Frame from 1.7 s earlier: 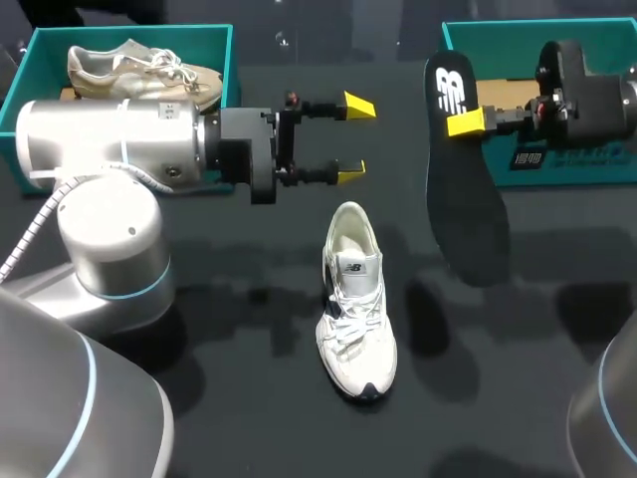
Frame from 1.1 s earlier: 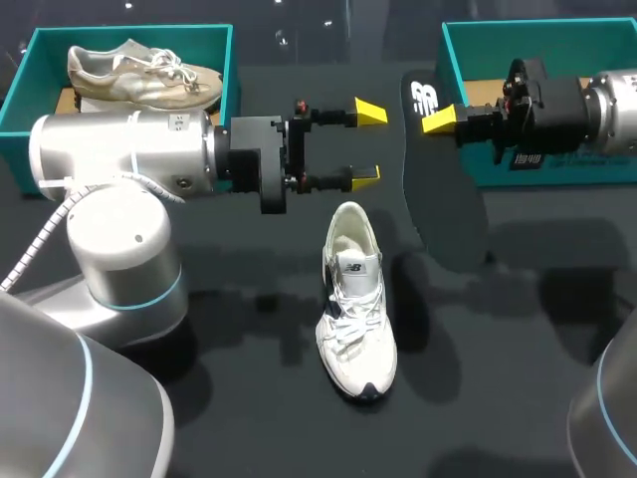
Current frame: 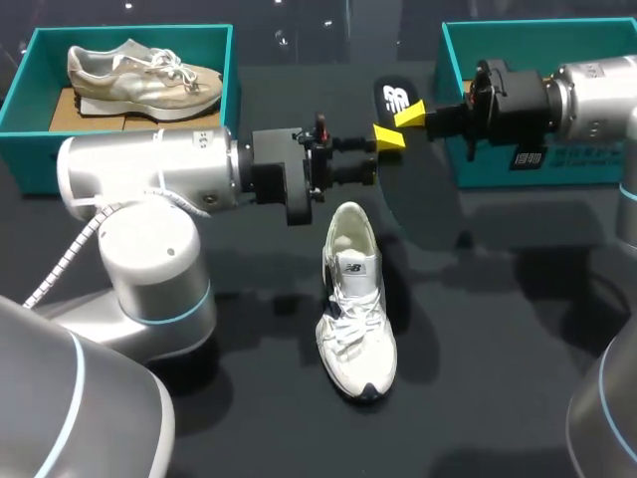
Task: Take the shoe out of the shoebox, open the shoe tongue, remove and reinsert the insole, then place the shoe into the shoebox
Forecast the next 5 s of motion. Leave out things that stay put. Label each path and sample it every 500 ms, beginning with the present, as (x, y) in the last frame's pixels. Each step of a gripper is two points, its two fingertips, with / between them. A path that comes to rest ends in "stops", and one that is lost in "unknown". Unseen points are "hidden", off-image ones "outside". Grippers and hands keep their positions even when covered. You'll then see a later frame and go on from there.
black and blue insole: (414, 166) (410, 163) (407, 160) (403, 157) (369, 160) (341, 161) (332, 154) (321, 140) (315, 114) (308, 114) (312, 124)
robot's left gripper: (402, 145)/(400, 165) (403, 149)/(401, 157) (406, 152)/(405, 156) (401, 148)/(401, 150) (364, 145)/(364, 148) (335, 158)/(335, 162) (321, 156)/(321, 161) (317, 145)/(317, 149) (309, 133)/(309, 137) (304, 134)/(304, 136) (316, 127)/(317, 127)
robot's right gripper: (394, 124)/(394, 127) (388, 123)/(388, 125) (385, 123)/(385, 125) (388, 112)/(387, 129) (419, 110)/(411, 153) stops

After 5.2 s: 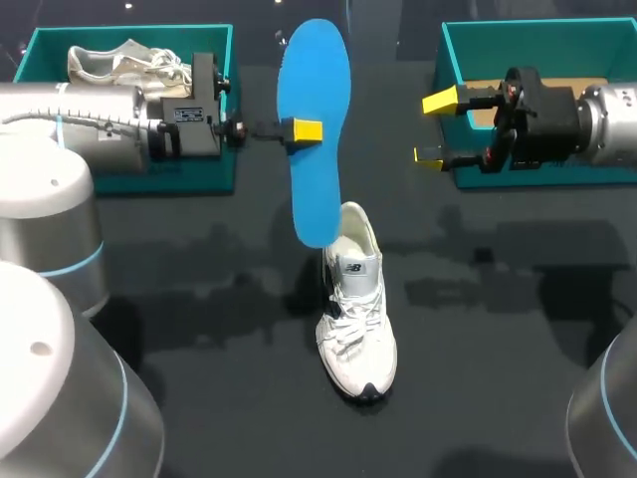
black and blue insole: (314, 128) (323, 143) (332, 158) (344, 162) stops
robot's left gripper: (320, 133)/(321, 132) (326, 138)/(326, 135) (335, 144)/(335, 142) (345, 146)/(345, 143) stops
robot's right gripper: (421, 111)/(414, 154) (421, 111)/(414, 154) (421, 111)/(414, 154) (417, 108)/(421, 147) (398, 80)/(424, 127) (365, 62)/(415, 102) (324, 71)/(392, 93) (289, 75)/(365, 82) (275, 95)/(352, 85) (273, 72)/(351, 63) (311, 52)/(389, 57)

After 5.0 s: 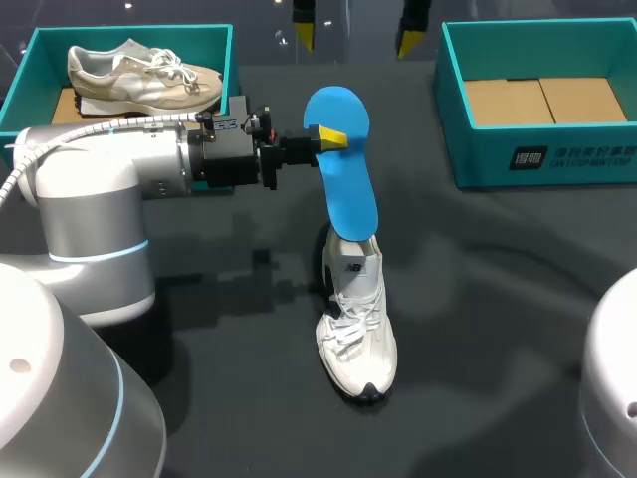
black and blue insole: (344, 162) (344, 162) (344, 162) (344, 162) (344, 161) (343, 159) (332, 134) (318, 105) (309, 93) (305, 92) (310, 113)
robot's left gripper: (346, 145)/(346, 143) (346, 145)/(346, 143) (346, 145)/(346, 143) (346, 145)/(346, 143) (346, 145)/(346, 143) (346, 145)/(346, 143) (335, 124)/(335, 122) (322, 108)/(322, 108) (319, 110)/(319, 112) (312, 116)/(312, 119) (317, 129)/(317, 133)
robot's right gripper: (311, 52)/(389, 57) (344, 49)/(416, 71) (365, 62)/(426, 96) (374, 85)/(421, 124) (382, 105)/(411, 151) (395, 115)/(406, 164) (400, 120)/(400, 168) stops

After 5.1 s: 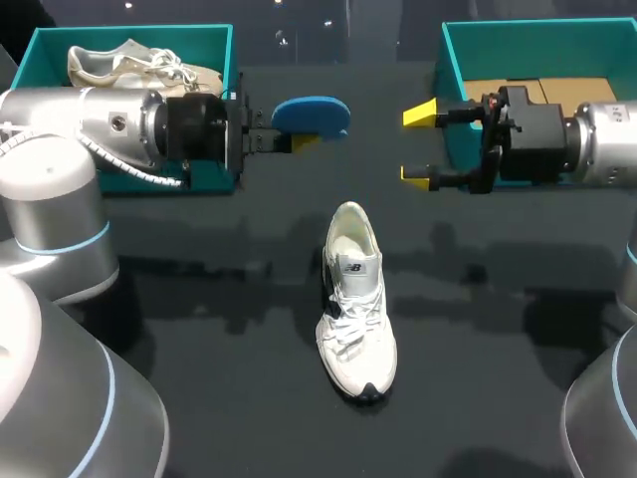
black and blue insole: (311, 117) (335, 135) (346, 142) (357, 142) (364, 141) (365, 142) (377, 140) (388, 132) (395, 121) (388, 120) (382, 120)
robot's left gripper: (321, 132)/(321, 136) (338, 136)/(338, 140) (349, 142)/(349, 145) (360, 137)/(360, 140) (366, 137)/(366, 140) (367, 139)/(367, 142) (354, 134)/(352, 158) (306, 120)/(296, 181) (299, 124)/(280, 183) (272, 162)/(250, 216) (277, 175)/(264, 221)
robot's right gripper: (402, 123)/(400, 171) (400, 125)/(398, 173) (389, 127)/(388, 177) (368, 135)/(371, 176) (360, 145)/(361, 165) (358, 153)/(358, 158) (366, 154)/(366, 156) (387, 144)/(387, 147) (390, 136)/(390, 138) (379, 138)/(380, 139) (374, 139)/(375, 140)

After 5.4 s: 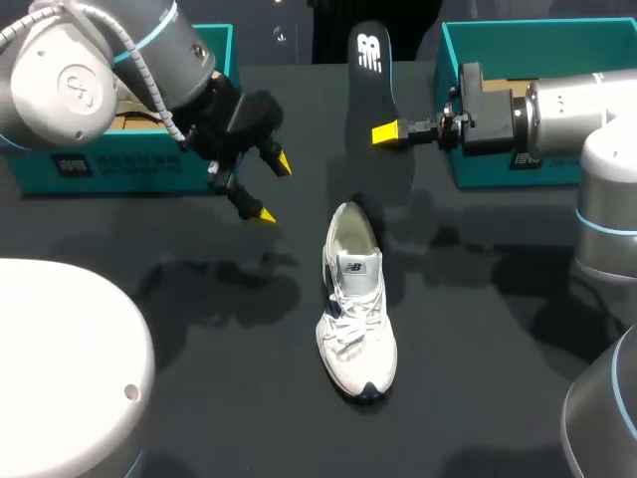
black and blue insole: (376, 119) (351, 129) (344, 135) (344, 143) (346, 150) (347, 152) (344, 154) (344, 160) (346, 170) (347, 179) (346, 188)
robot's left gripper: (283, 180)/(271, 223) (302, 207)/(293, 252) (306, 212)/(297, 255) (315, 227)/(306, 270) (318, 230)/(311, 273) stops
robot's right gripper: (371, 140)/(371, 141) (341, 152)/(342, 153) (339, 159)/(339, 159) (337, 168)/(337, 168) (339, 176)/(339, 176) (341, 178)/(341, 178) (337, 179)/(337, 178) (338, 184)/(338, 184) (340, 194)/(340, 194) (340, 203)/(340, 202) (339, 212)/(339, 212)

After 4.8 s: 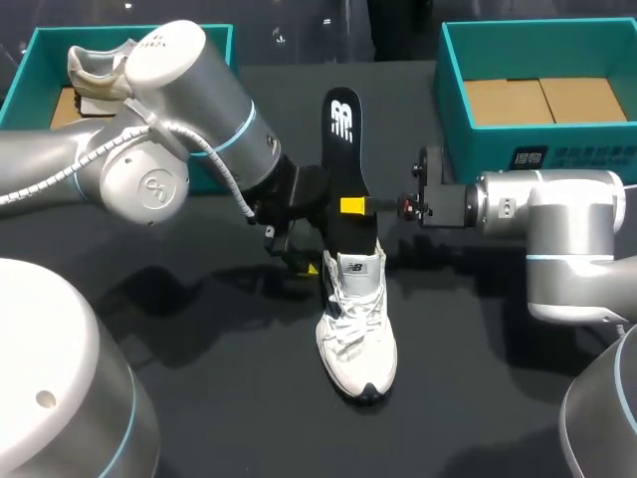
black and blue insole: (346, 183) (344, 195) (344, 209) (344, 220) (346, 225) (348, 226) (349, 224) (350, 222) (351, 222) (352, 231) (352, 245)
robot's right gripper: (340, 208)/(340, 208) (338, 219)/(338, 219) (338, 234)/(338, 234) (338, 245)/(338, 245) (340, 251)/(340, 251) (343, 251)/(343, 251) (341, 246)/(341, 246) (343, 236)/(343, 235) (343, 217)/(343, 217) (344, 228)/(344, 228) (346, 248)/(346, 248)

